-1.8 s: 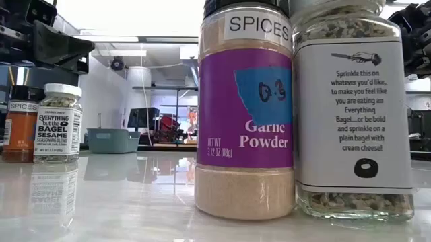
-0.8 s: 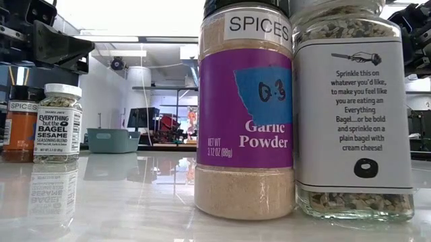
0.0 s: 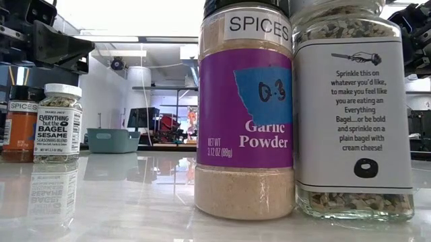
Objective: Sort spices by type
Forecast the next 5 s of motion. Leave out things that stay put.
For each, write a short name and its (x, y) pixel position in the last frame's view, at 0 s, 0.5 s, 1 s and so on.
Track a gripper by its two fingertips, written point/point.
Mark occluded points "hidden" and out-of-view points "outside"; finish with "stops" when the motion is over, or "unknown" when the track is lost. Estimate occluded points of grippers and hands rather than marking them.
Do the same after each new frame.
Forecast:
green-label spice jar with olive-green herbs: hidden hidden hidden hidden hidden hidden hidden hidden hidden (166, 86) (128, 108)
robot's left gripper: (92, 46)/(92, 46) (93, 37)/(93, 37) outside outside (213, 22)/(209, 7) (228, 81)/(222, 74) (225, 94)/(219, 90) (226, 111)/(220, 109) (211, 87)/(206, 84) (144, 68)/(148, 68) (128, 99)/(136, 98)
robot's right gripper: (349, 60)/(349, 60) (349, 60)/(349, 60) (349, 60)/(349, 60) (347, 60)/(347, 60) (345, 4)/(345, 4) outside/(313, 10) outside/(316, 9) outside/(316, 10) outside/(316, 10) (307, 1)/(313, 16) (303, 6)/(309, 21)

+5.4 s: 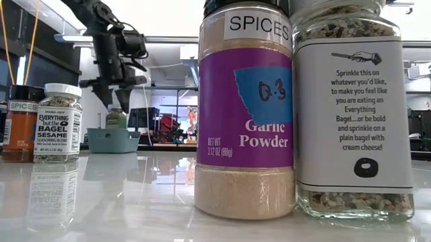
green-label spice jar with olive-green herbs: (116, 123) (119, 125) (117, 128) (118, 128) (119, 128) (119, 128) (118, 132) stops
robot's left gripper: (114, 113)/(124, 113) (115, 113)/(125, 113) (113, 117)/(125, 118) (116, 117)/(129, 117) (114, 117)/(127, 117) (116, 116)/(128, 116) (113, 115)/(130, 116) (134, 103)/(149, 99) (185, 54)/(194, 44) (204, 82)/(213, 75) (204, 108)/(215, 106)

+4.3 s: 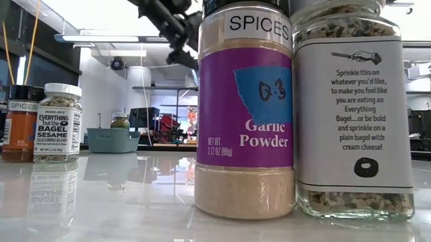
robot's left gripper: (199, 71)/(208, 62) (204, 95)/(214, 92) (202, 114)/(217, 110) (207, 112)/(223, 107) (199, 112)/(216, 110) (201, 120)/(219, 117) (200, 125)/(218, 122) (204, 124)/(215, 122) (202, 106)/(212, 105) (177, 78)/(185, 78) (120, 74)/(130, 73)
robot's right gripper: (301, 2)/(308, 18) (301, 1)/(308, 18) (295, 8)/(303, 24) (290, 11)/(299, 26) (291, 11)/(299, 26) (291, 11)/(299, 26) (291, 11)/(299, 26) (291, 11)/(299, 26) (291, 11)/(300, 26) (292, 14)/(302, 28) (292, 22)/(302, 35)

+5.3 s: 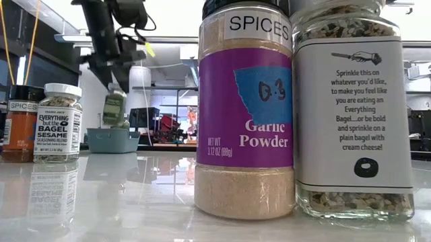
green-label spice jar with pale herbs: (114, 106) (114, 120) (116, 125) (118, 128) stops
robot's left gripper: (115, 93)/(124, 93) (114, 108)/(123, 108) (114, 115)/(122, 115) (118, 115)/(128, 115) (116, 115)/(128, 116) (116, 112)/(129, 112) (121, 90)/(131, 89) (118, 103)/(118, 103) (114, 120)/(114, 120) (123, 122)/(123, 122) (121, 126)/(121, 126)

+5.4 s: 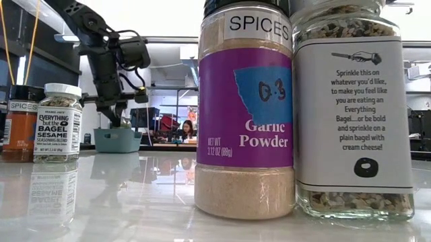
robot's left gripper: (119, 126)/(119, 126) (122, 126)/(122, 126) (134, 106)/(134, 106) (196, 61)/(196, 61) (205, 61)/(211, 55) (198, 66)/(207, 56) (200, 65)/(209, 54) (200, 65)/(209, 54) (199, 65)/(208, 55) (201, 64)/(209, 53) (189, 36)/(195, 23)
robot's right gripper: (290, 25)/(300, 38) (290, 25)/(300, 38) (290, 25)/(300, 38) (291, 28)/(302, 41) (311, 72)/(326, 80) (320, 107)/(337, 108) (314, 110)/(331, 111) (314, 121)/(331, 120) (315, 123)/(333, 123) (315, 125)/(332, 125) (304, 123)/(318, 125)

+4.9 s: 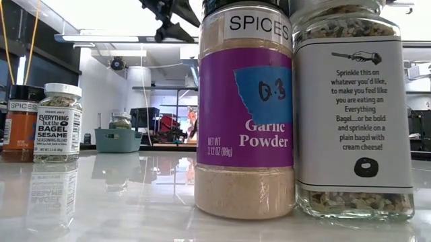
spice jar with dark green label: hidden hidden (211, 36) (201, 56) (205, 114) (200, 127) (199, 126) (197, 124) (199, 127) (202, 131) (203, 132)
robot's left gripper: (194, 42)/(200, 29) (167, 19)/(170, 5) (168, 25)/(170, 9) (171, 35)/(174, 18) (157, 42)/(160, 26) stops
robot's right gripper: (306, 123)/(320, 125) (273, 108)/(286, 115) (224, 37)/(229, 54) (207, 36)/(213, 53) (200, 94)/(208, 102) (196, 110)/(205, 116) (193, 108)/(202, 115) (189, 105)/(198, 113) (190, 106)/(199, 113) (185, 102)/(196, 111) (203, 78)/(212, 86)

